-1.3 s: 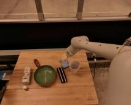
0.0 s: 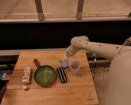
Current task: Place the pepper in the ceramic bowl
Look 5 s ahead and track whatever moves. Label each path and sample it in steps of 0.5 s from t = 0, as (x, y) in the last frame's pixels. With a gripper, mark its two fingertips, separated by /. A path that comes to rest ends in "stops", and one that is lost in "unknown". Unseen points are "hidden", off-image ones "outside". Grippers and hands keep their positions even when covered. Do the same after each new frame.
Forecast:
robot's right gripper: (61, 60)/(68, 55) (61, 60)/(68, 55) (60, 60)/(67, 55) (52, 57)/(59, 50) (43, 57)/(48, 50) (36, 59)/(40, 52) (36, 60)/(40, 52) (40, 62)/(44, 54) (39, 63)/(43, 56) (37, 65)/(40, 57) (36, 67)/(39, 60)

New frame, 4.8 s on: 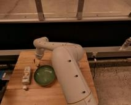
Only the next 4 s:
red chili pepper: (37, 63) (37, 63) (36, 64) (35, 63) (38, 58) (45, 58) (46, 64) (45, 68) (44, 70)
robot's right gripper: (36, 66)/(39, 59) (35, 68)/(38, 61) (35, 68)/(37, 64) (36, 65)/(36, 64) (37, 59)/(38, 58) (46, 59)/(46, 58) (48, 64)/(49, 64) (46, 70)/(46, 70) (44, 73)/(46, 70)

